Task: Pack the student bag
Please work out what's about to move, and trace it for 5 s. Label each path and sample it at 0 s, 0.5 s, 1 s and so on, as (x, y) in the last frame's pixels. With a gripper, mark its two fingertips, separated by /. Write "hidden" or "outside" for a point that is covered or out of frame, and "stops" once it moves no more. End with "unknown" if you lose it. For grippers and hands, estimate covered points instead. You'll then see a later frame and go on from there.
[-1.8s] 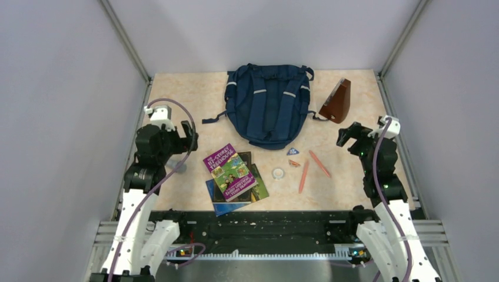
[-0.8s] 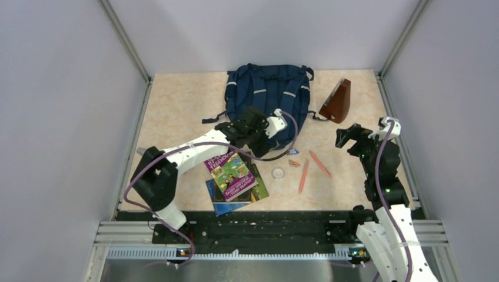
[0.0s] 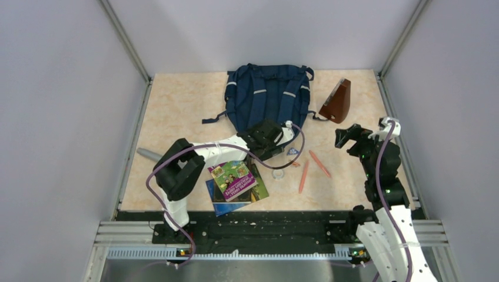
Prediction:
navy blue backpack: (267, 104) (267, 103) (266, 102) (267, 110) (267, 116) (266, 117) (265, 116) (261, 109) (248, 99) (232, 92) (226, 92)
robot's left gripper: (254, 132)/(263, 150) (256, 136)/(258, 139) (252, 118)/(252, 118) (240, 116)/(240, 116) (230, 124)/(230, 124) (228, 122)/(228, 122) (228, 122)/(228, 122) (232, 124)/(232, 124) (229, 118)/(229, 118) (221, 119)/(221, 119) (236, 106)/(236, 106)
robot's right gripper: (338, 129)/(359, 135) (339, 129)/(360, 135) (337, 129)/(359, 135) (321, 132)/(341, 132) (310, 137)/(324, 138) (282, 142)/(294, 143) (271, 138)/(282, 140) (269, 124)/(269, 124) (258, 92)/(258, 92) (231, 84)/(231, 84) (239, 69)/(240, 68)

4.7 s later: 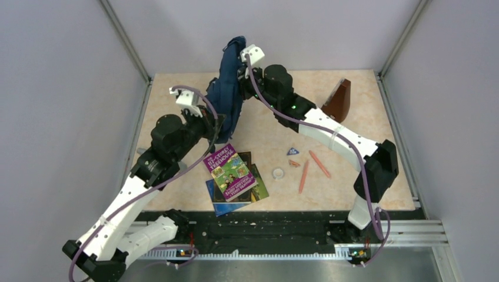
navy blue backpack: (227, 90) (225, 93) (224, 95) (211, 108) (205, 115) (206, 111) (209, 109) (210, 109) (211, 109) stops
robot's left gripper: (225, 115)/(225, 115) (236, 104)/(236, 104) (203, 131)/(203, 131) (188, 145)/(188, 145) (188, 139)/(188, 139) (191, 130)/(191, 130) (196, 125)/(196, 125) (198, 124)/(198, 124) stops
robot's right gripper: (231, 80)/(231, 80) (241, 67)/(241, 67) (217, 97)/(219, 95) (238, 138)/(255, 123) (259, 146)/(275, 136) (255, 149)/(267, 140) (240, 147)/(250, 140) (236, 146)/(244, 142) (236, 149)/(243, 145) (233, 145)/(237, 143) (242, 144)/(242, 144)

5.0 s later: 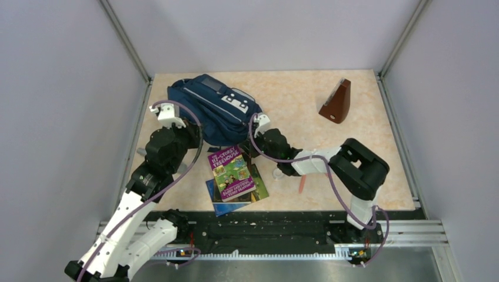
navy blue backpack: (214, 110) (234, 114) (240, 115) (239, 116) (240, 117) (243, 120) (247, 121) stops
purple Treehouse book: (232, 173) (232, 173) (232, 173) (232, 173) (232, 174) (235, 177) (237, 180) (237, 182) stops
robot's left gripper: (201, 124)/(201, 124) (214, 138)/(214, 138) (216, 140)/(216, 140) (216, 142)/(216, 142) (208, 152)/(215, 149) (197, 153)/(213, 151) (218, 138)/(234, 144) (228, 141)/(242, 155) (230, 142)/(238, 150) (237, 149)/(237, 149) (233, 149)/(233, 149)
robot's right gripper: (241, 144)/(241, 144) (255, 154)/(255, 154) (245, 157)/(246, 157) (232, 151)/(233, 151) (231, 155)/(231, 155) (242, 158)/(242, 158) (255, 157)/(255, 157) (257, 161)/(257, 161) (258, 163)/(258, 163) (253, 160)/(253, 160) (243, 160)/(244, 160)

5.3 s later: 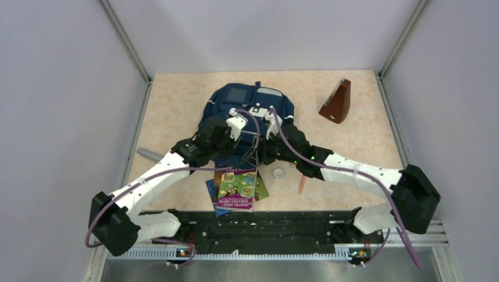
robot's left gripper: (227, 145)/(232, 149) (230, 140)/(242, 149) (234, 155)/(247, 164) (224, 158)/(239, 164) (220, 159)/(236, 165) (217, 157)/(233, 162) (222, 133)/(238, 139) (230, 137)/(241, 142) (233, 139)/(242, 143) (235, 140)/(241, 144) (239, 141)/(239, 141)
robot's right gripper: (243, 157)/(251, 153) (270, 153)/(284, 150) (263, 159)/(276, 149) (253, 160)/(263, 147) (249, 160)/(259, 148) (254, 145)/(254, 144) (254, 134)/(254, 133) stops

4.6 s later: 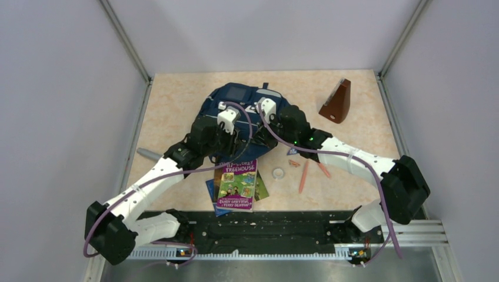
robot's left gripper: (235, 140)/(241, 144) (239, 139)/(239, 139) (235, 135)/(235, 135) (232, 131)/(232, 131) (235, 134)/(237, 136) (237, 137)/(242, 140) (235, 140)/(243, 145) (236, 142)/(244, 146) (235, 144)/(239, 146) (237, 141)/(237, 142) (238, 139)/(238, 139)

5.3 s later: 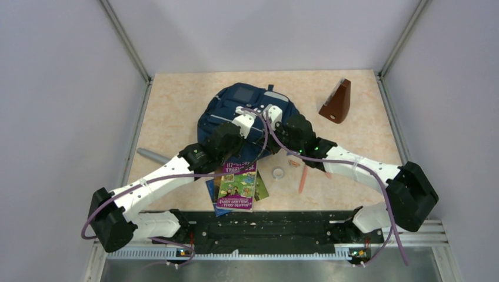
navy blue backpack: (247, 122) (249, 121) (251, 120) (247, 118) (235, 114) (228, 115) (231, 117) stops
robot's left gripper: (238, 139)/(238, 139) (228, 134)/(228, 134) (211, 127)/(211, 127) (209, 130)/(209, 130) (218, 137)/(218, 137) (222, 139)/(222, 139) (230, 143)/(230, 143) (237, 149)/(237, 149) (239, 166)/(239, 166) (235, 170)/(241, 170) (233, 168)/(241, 167)
robot's right gripper: (257, 141)/(257, 141) (260, 138)/(260, 137) (261, 136)/(261, 136) (259, 132)/(259, 132) (251, 112)/(256, 108) (262, 125)/(274, 123) (258, 151)/(269, 154) (254, 151)/(263, 156) (259, 154)/(259, 154) stops

